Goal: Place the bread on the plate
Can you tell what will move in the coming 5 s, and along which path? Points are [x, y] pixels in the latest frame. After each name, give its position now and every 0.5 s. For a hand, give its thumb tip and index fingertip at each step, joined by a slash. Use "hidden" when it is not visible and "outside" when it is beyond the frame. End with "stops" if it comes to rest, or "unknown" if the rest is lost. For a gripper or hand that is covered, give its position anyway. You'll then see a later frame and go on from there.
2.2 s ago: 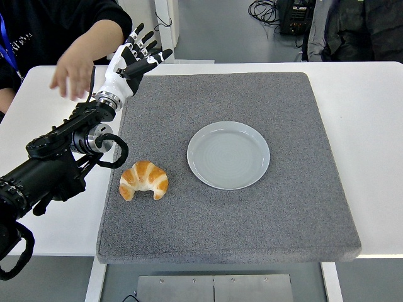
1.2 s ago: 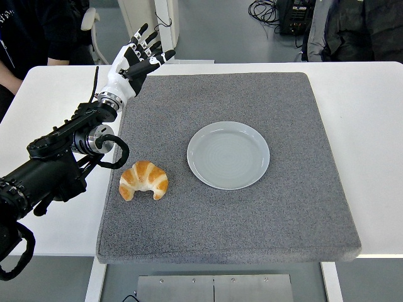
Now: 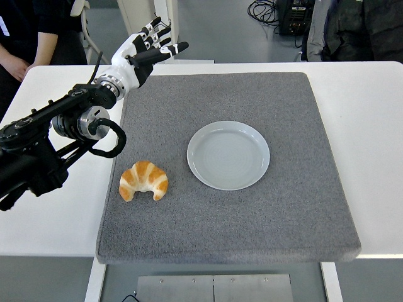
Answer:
croissant bread: [144, 179] [144, 179] [144, 179] [144, 179] [144, 179] [144, 179] [144, 179] [143, 179] [143, 177] [139, 159] [127, 113]
white and black robot hand: [188, 45]/[160, 18] [189, 82]/[180, 33] [154, 131]/[168, 74] [121, 170]/[151, 115] [124, 194]/[153, 140] [135, 201]/[160, 146] [144, 199]/[167, 146] [145, 198]/[166, 152] [145, 190]/[162, 163] [142, 172]/[158, 148] [130, 127]/[146, 102]

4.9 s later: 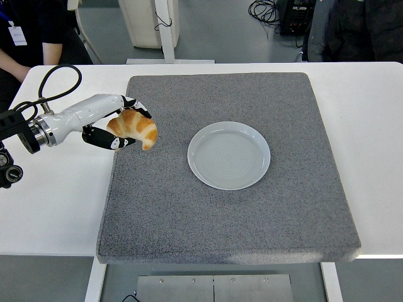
croissant bread: [132, 128] [110, 62] [148, 43] [220, 74] [246, 121] [235, 144] [233, 150] [231, 148] stops
white and black robot hand: [135, 141]/[151, 117] [114, 76]/[129, 50] [150, 59]/[167, 31] [220, 88]/[240, 65] [245, 133]/[265, 113] [234, 155]/[254, 137] [232, 160]/[251, 143] [231, 160]/[251, 135] [228, 161]/[252, 123] [223, 141]/[238, 91] [211, 89]/[204, 37]

